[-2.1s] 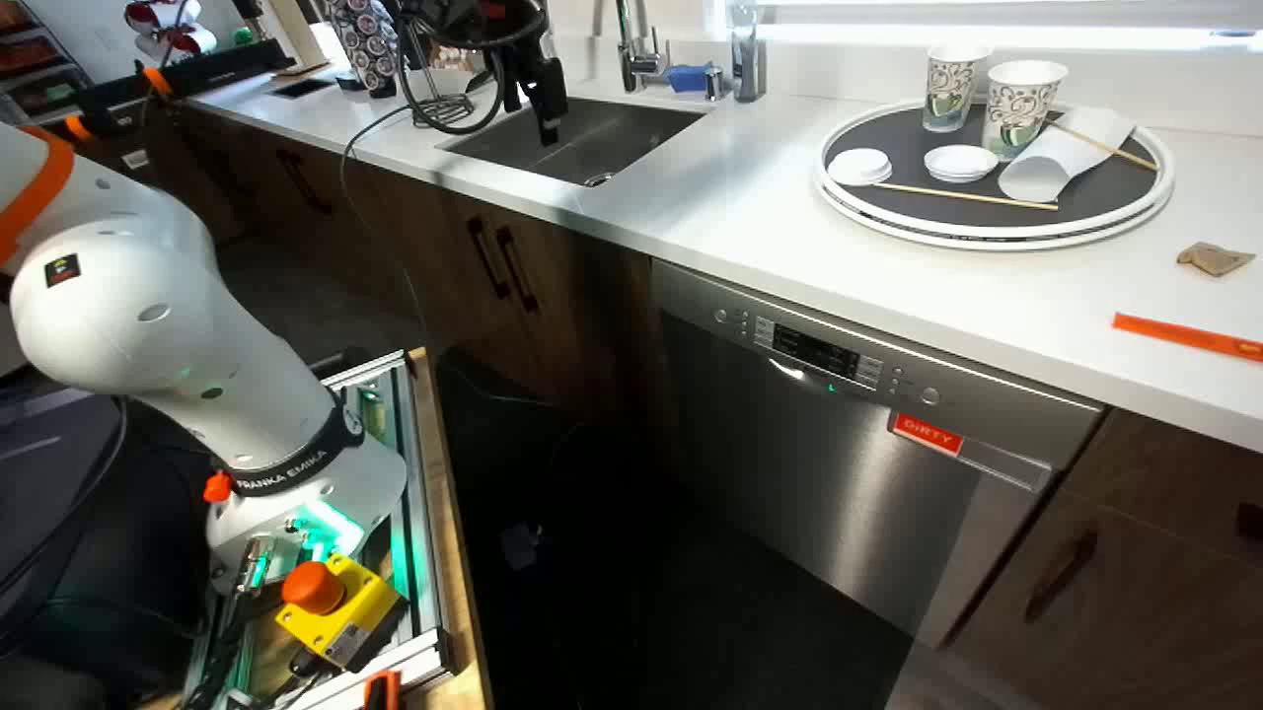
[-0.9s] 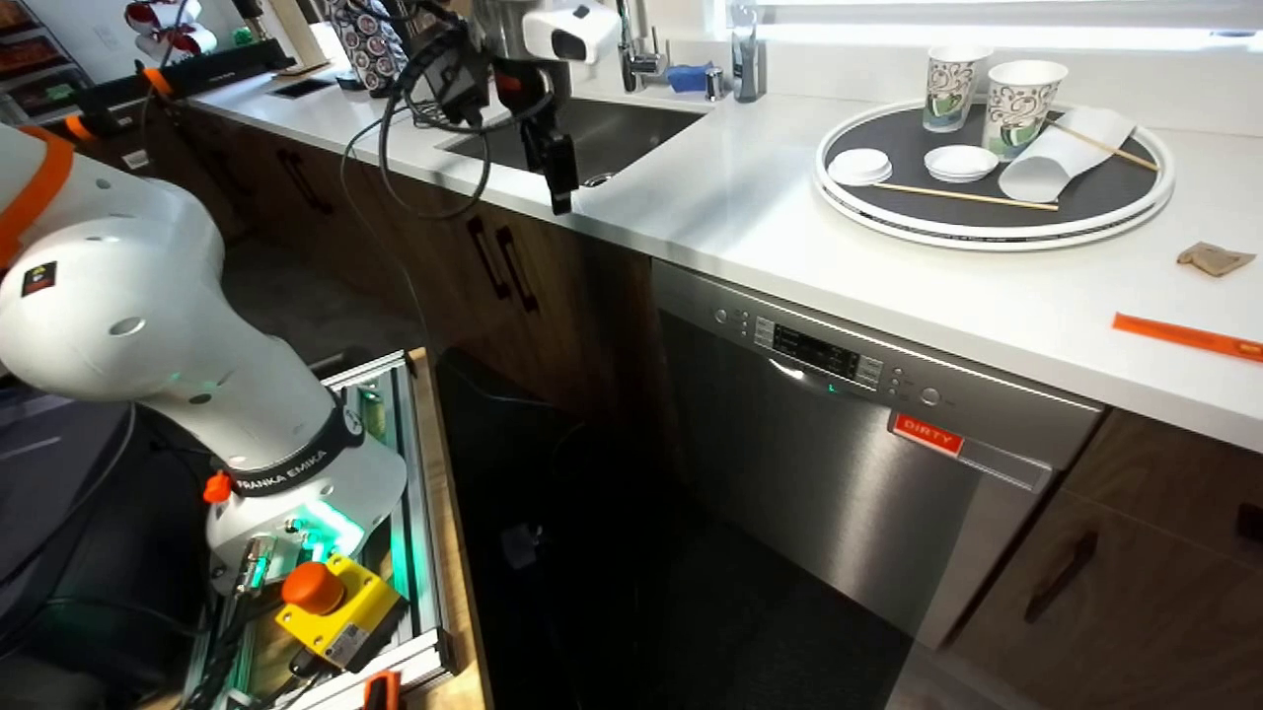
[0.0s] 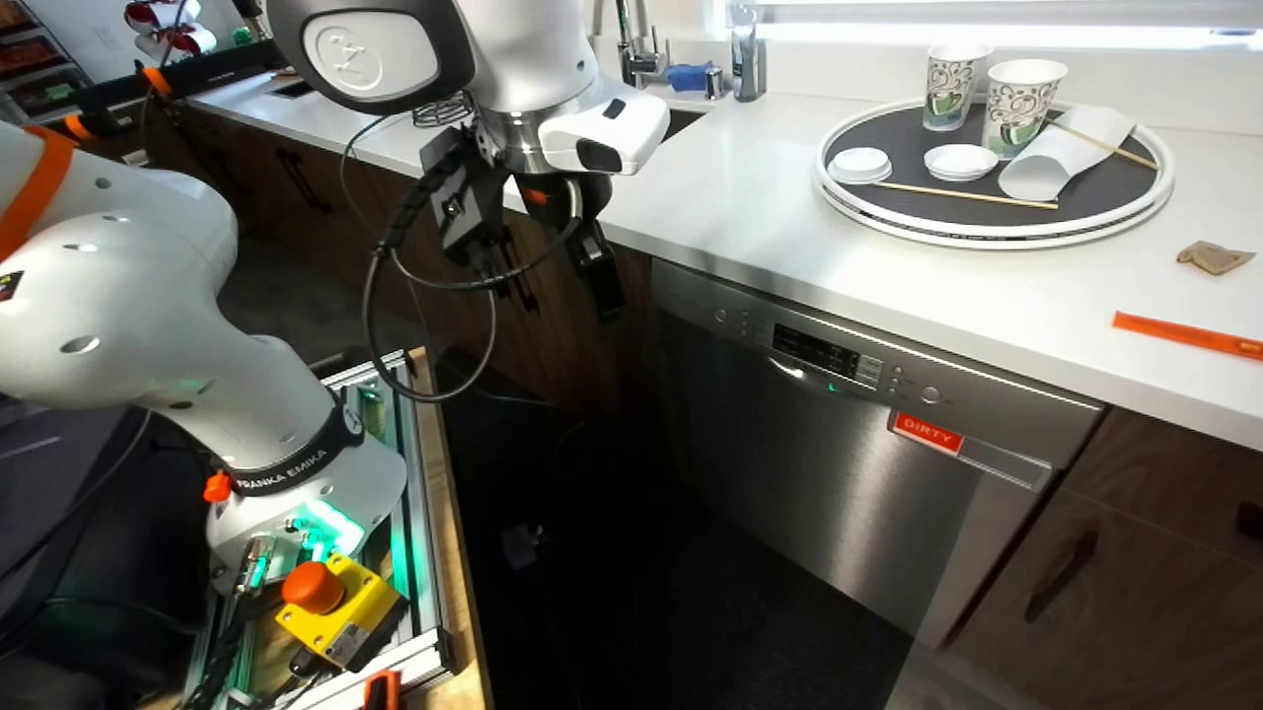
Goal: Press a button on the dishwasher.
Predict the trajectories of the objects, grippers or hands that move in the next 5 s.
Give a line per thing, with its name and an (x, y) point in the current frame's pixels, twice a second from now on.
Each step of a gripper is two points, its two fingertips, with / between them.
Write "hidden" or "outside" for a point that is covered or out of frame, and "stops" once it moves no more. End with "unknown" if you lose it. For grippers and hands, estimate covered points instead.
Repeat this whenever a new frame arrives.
gripper: (610, 320)/(583, 266) (613, 327)/(586, 272) (681, 364)/(641, 319) (720, 338)/(668, 310) (724, 330)/(671, 305) (724, 334)/(672, 307) (732, 340)/(695, 321) (731, 329)/(724, 325) (737, 320)/(737, 320) stops

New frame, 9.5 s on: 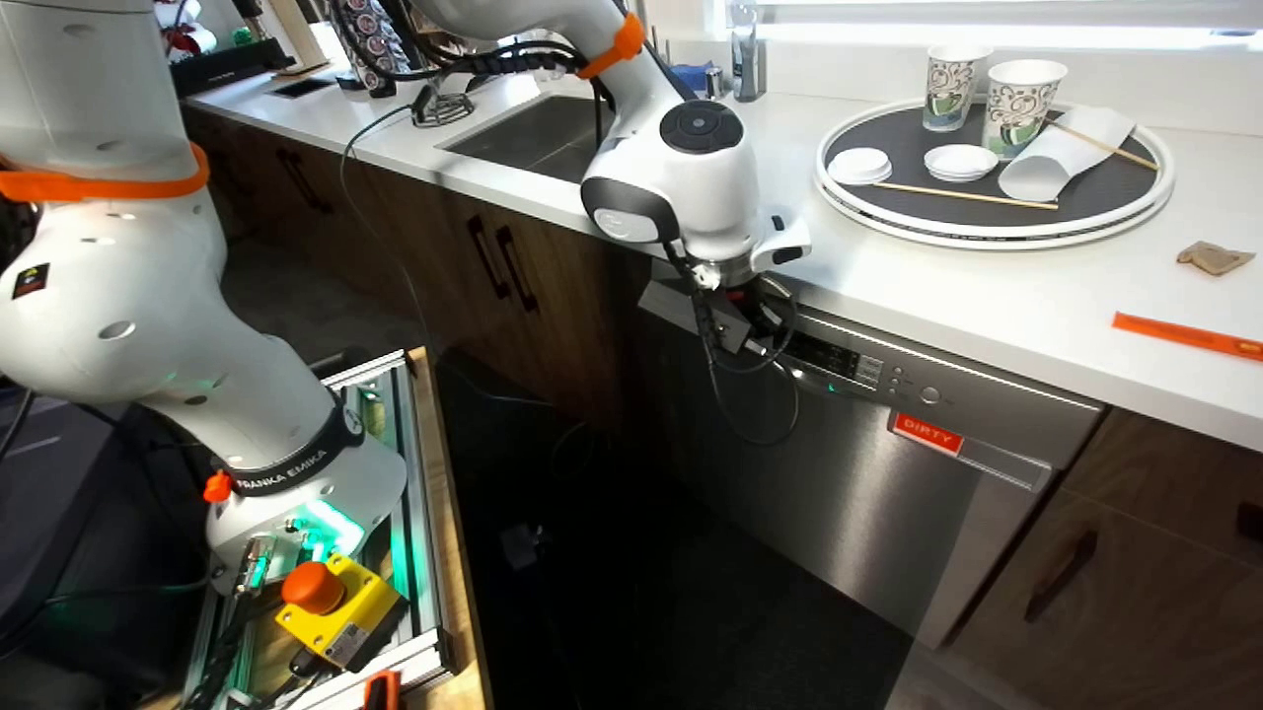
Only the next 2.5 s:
gripper: (744, 340)/(744, 340) (749, 339)/(731, 331) (749, 329)/(700, 307) (740, 323)/(688, 300) (733, 309)/(681, 285) (727, 293)/(674, 271)

